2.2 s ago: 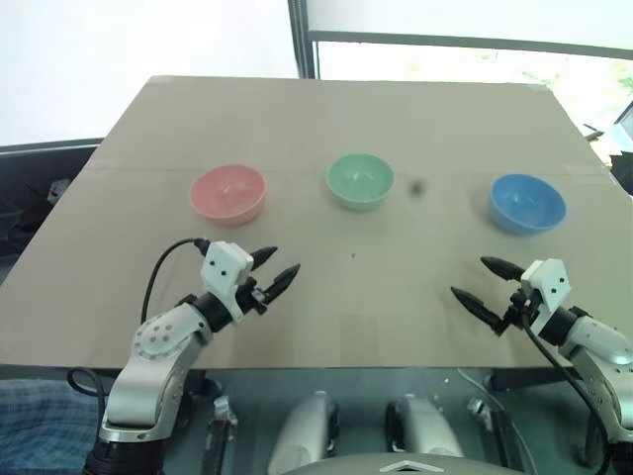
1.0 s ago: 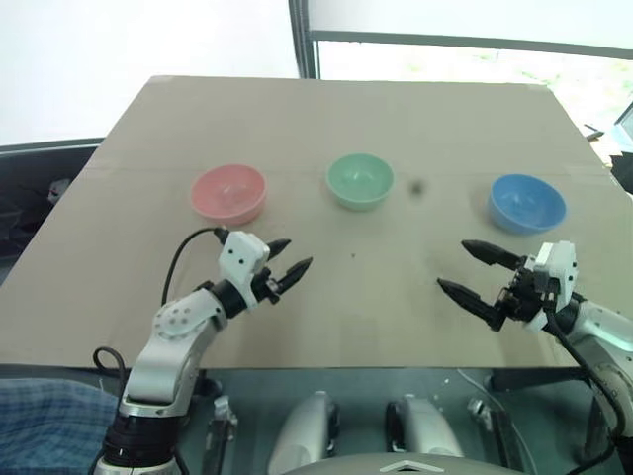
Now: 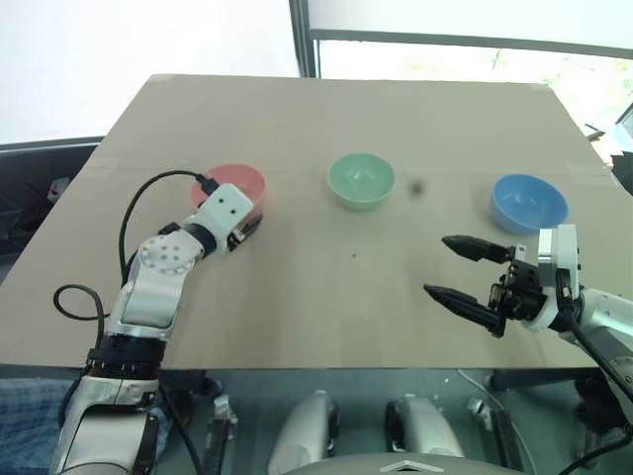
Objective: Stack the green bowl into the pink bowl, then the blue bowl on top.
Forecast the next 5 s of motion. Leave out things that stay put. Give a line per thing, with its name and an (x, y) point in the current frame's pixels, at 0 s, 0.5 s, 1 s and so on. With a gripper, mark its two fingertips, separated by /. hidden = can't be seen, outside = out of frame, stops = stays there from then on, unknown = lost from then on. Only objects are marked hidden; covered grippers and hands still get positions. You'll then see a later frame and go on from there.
pink bowl: (228, 195) (233, 189) (283, 208) (349, 246) (348, 252) (345, 254) (343, 255) (337, 256) stops
green bowl: (360, 181) (360, 181) (360, 181) (360, 181) (360, 181) (360, 181) (356, 181) (349, 180) (350, 176) (360, 161) (359, 186)
blue bowl: (527, 204) (527, 204) (527, 204) (527, 204) (527, 204) (527, 204) (524, 202) (516, 199) stops
left gripper: (240, 202)/(263, 215) (255, 202)/(267, 207) (299, 229)/(308, 237) (358, 259)/(360, 287) (338, 223)/(352, 265) (284, 213)/(311, 251) (236, 222)/(269, 254) (237, 228)/(271, 261) (239, 228)/(272, 261) (240, 228)/(274, 261) (260, 218)/(287, 256)
right gripper: (441, 238)/(423, 285) (447, 235)/(427, 282) (452, 234)/(431, 279) (454, 234)/(431, 277) (454, 236)/(432, 280) (434, 213)/(414, 254) (394, 179)/(376, 214) (359, 178)/(350, 203) (346, 188)/(344, 203) (350, 186)/(346, 195) (356, 219)/(354, 231)

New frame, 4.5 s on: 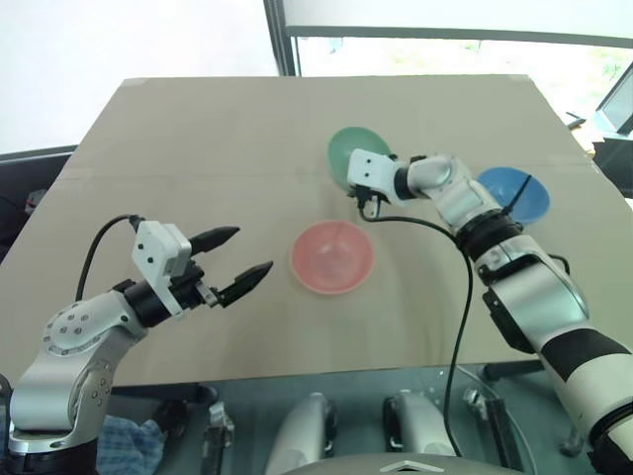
pink bowl: (333, 256) (333, 256) (336, 255) (341, 254) (344, 254) stops
green bowl: (360, 161) (359, 186) (346, 228) (341, 249) (344, 249) stops
blue bowl: (512, 197) (512, 197) (517, 199) (524, 201) (525, 202) (528, 202) (473, 190) (387, 198) (351, 222) (343, 243) (345, 242)
left gripper: (240, 228)/(274, 261) (260, 218)/(287, 256) (271, 211)/(294, 250) (306, 199)/(326, 241) (351, 187)/(368, 233) (359, 187)/(375, 233) (322, 205)/(336, 248) (274, 218)/(290, 258) (265, 221)/(283, 260) (276, 226)/(296, 262) (276, 226)/(301, 259)
right gripper: (350, 186)/(346, 195) (356, 219)/(354, 231) (351, 230)/(356, 270) (426, 213)/(420, 255) (513, 205)/(491, 225) (506, 217)/(494, 227) (453, 218)/(445, 223) (377, 228)/(370, 242) (377, 211)/(364, 237) (424, 171)/(402, 208) (464, 210)/(441, 242)

